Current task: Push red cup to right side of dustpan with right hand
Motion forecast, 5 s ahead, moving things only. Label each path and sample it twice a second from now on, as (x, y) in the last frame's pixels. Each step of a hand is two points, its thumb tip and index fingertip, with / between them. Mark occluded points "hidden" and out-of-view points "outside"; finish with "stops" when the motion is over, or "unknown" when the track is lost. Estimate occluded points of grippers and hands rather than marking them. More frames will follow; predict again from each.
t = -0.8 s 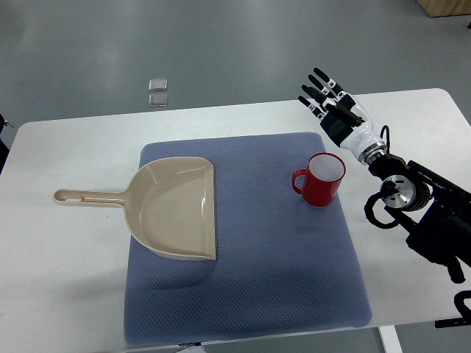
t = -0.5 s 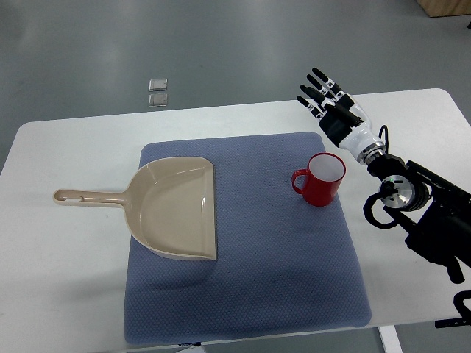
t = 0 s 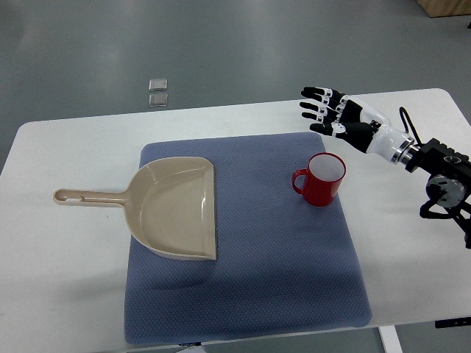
red cup: (322, 179) (322, 179) (321, 180) (319, 182) (317, 183) (316, 182) (316, 181) (319, 180) (319, 180) (314, 183) (289, 188)
right robot hand: (311, 127)/(304, 89) (330, 157)/(319, 117) (339, 178)/(325, 137) (332, 187)/(320, 146) (326, 193)/(315, 153) (324, 192)/(314, 151) (320, 190)/(310, 150) (313, 187)/(304, 147) (307, 187)/(299, 147) (302, 193)/(294, 153) (277, 198)/(270, 156)

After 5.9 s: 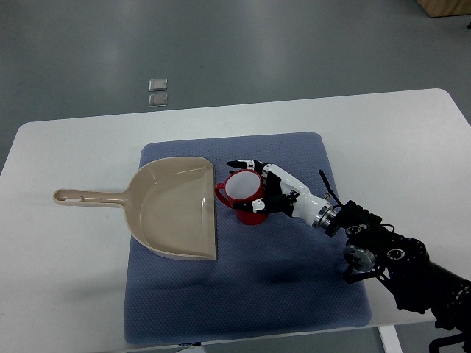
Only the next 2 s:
right robot hand: (233, 206)/(227, 163) (230, 207)/(224, 165) (227, 209)/(221, 166) (225, 200)/(220, 157) (255, 145)/(255, 108)

